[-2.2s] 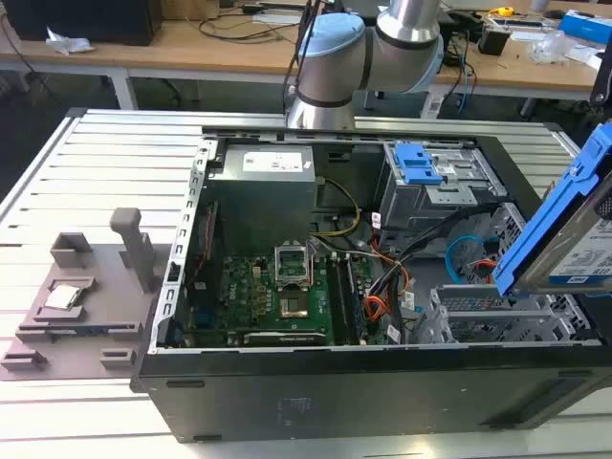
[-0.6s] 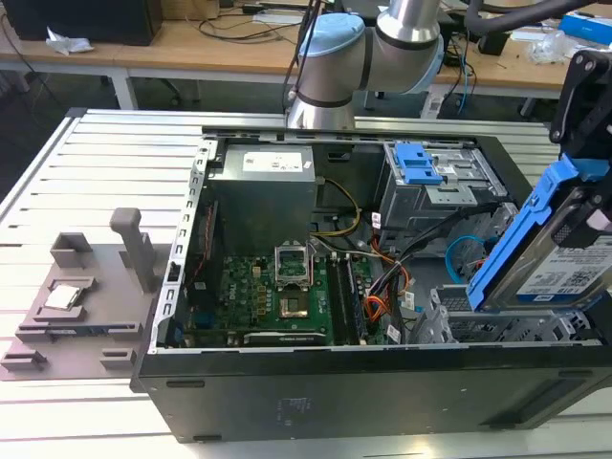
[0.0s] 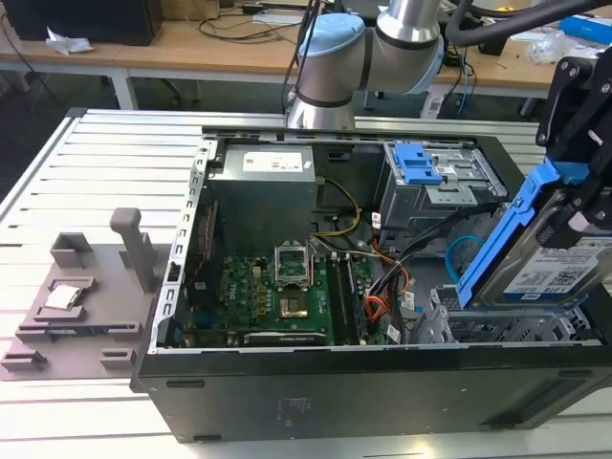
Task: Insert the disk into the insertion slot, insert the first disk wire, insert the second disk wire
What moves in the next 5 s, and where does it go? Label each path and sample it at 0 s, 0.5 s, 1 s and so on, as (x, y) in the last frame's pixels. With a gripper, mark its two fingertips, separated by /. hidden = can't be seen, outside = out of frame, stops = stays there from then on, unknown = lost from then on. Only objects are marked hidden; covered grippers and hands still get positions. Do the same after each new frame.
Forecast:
hard disk in blue caddy: (555, 241) (546, 240) (538, 240) (534, 243) (529, 247) (524, 251) (523, 252) (522, 255) (520, 258) (518, 262) (515, 265)
gripper: (532, 211)/(547, 238) (523, 212)/(537, 238) (513, 211)/(526, 237) (506, 217)/(518, 242) (503, 219)/(515, 244) (499, 226)/(510, 251) (497, 229)/(508, 253) (495, 231)/(506, 256) (494, 233)/(505, 258) (492, 237)/(502, 262) (488, 242)/(498, 267)

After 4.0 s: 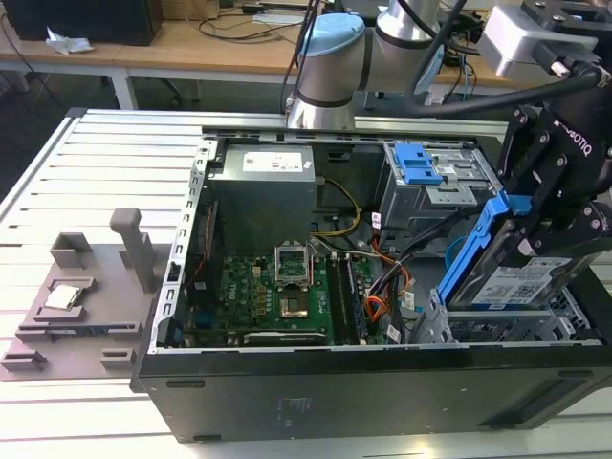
hard disk in blue caddy: (520, 258) (518, 262) (515, 265) (512, 268) (510, 272) (500, 287) (490, 302) (484, 312) stops
gripper: (494, 233)/(505, 258) (492, 237)/(502, 262) (488, 242)/(498, 267) (485, 247)/(495, 272) (484, 248)/(494, 273) (484, 245)/(496, 276) (484, 246)/(496, 275) (488, 257)/(490, 264) (489, 260)/(489, 261) (492, 260)/(492, 261) (501, 261)/(501, 261)

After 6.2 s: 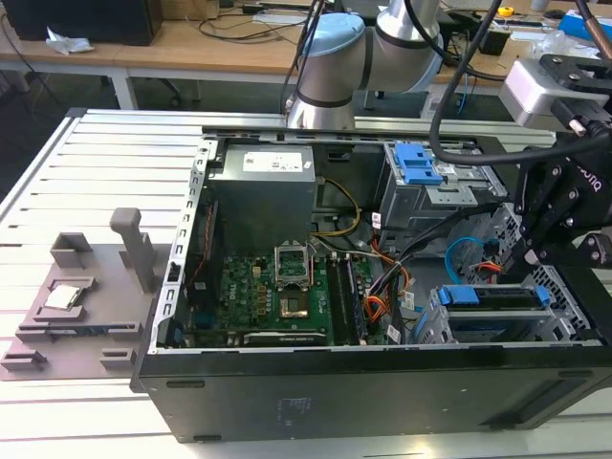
gripper: (511, 265)/(512, 266) (512, 265)/(512, 266) (512, 265)/(512, 266) (508, 257)/(516, 275) (505, 258)/(512, 275) (499, 265)/(506, 282) (498, 265)/(506, 282) (501, 270)/(503, 276) (501, 270)/(503, 276) (502, 273)/(504, 278) (504, 277)/(506, 283)

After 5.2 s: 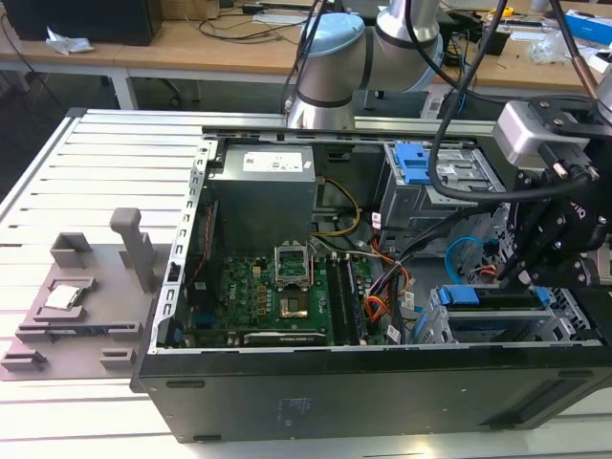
gripper: (505, 279)/(507, 284) (507, 284)/(509, 290) (506, 286)/(508, 292) (506, 283)/(508, 289) (507, 278)/(509, 284) (508, 279)/(510, 284) (506, 280)/(508, 286) (504, 283)/(506, 288) (504, 283)/(506, 289) (505, 277)/(510, 289) (512, 268)/(517, 279)

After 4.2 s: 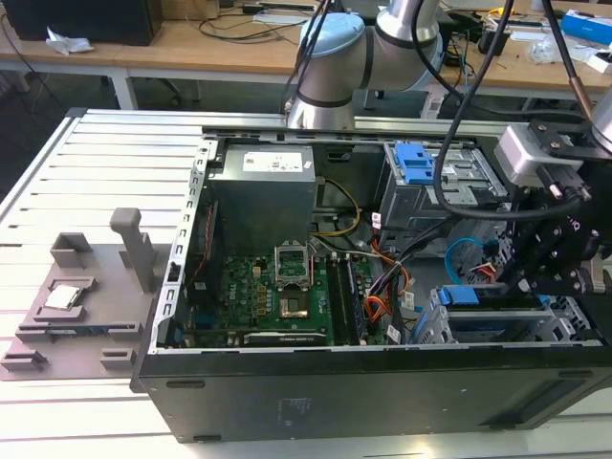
gripper: (503, 280)/(508, 291) (508, 274)/(513, 285) (515, 267)/(517, 273) (529, 253)/(529, 254) (530, 252)/(530, 252) (530, 252)/(530, 252) (525, 241)/(536, 263) (520, 242)/(532, 264) (505, 234)/(516, 255) (486, 236)/(496, 257) (481, 239)/(492, 260)

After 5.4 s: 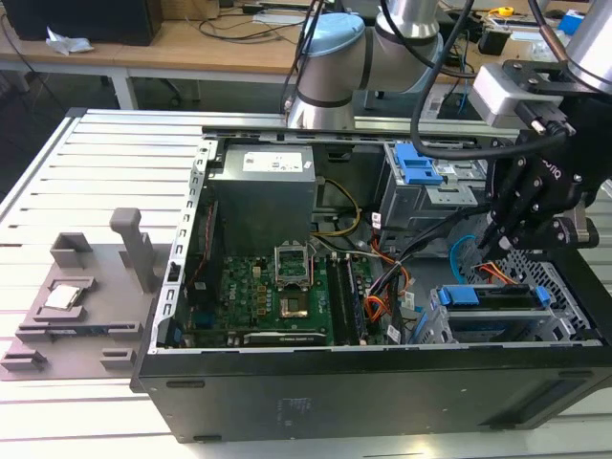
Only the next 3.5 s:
blue SATA data cable: (469, 255) (469, 257) (469, 263) (470, 265) stops
gripper: (484, 245)/(489, 254) (486, 250)/(489, 255) (491, 268)/(493, 274) (494, 274)/(497, 280) (495, 277)/(498, 283) (495, 279)/(498, 285) (493, 283)/(496, 288) (492, 283)/(495, 290)

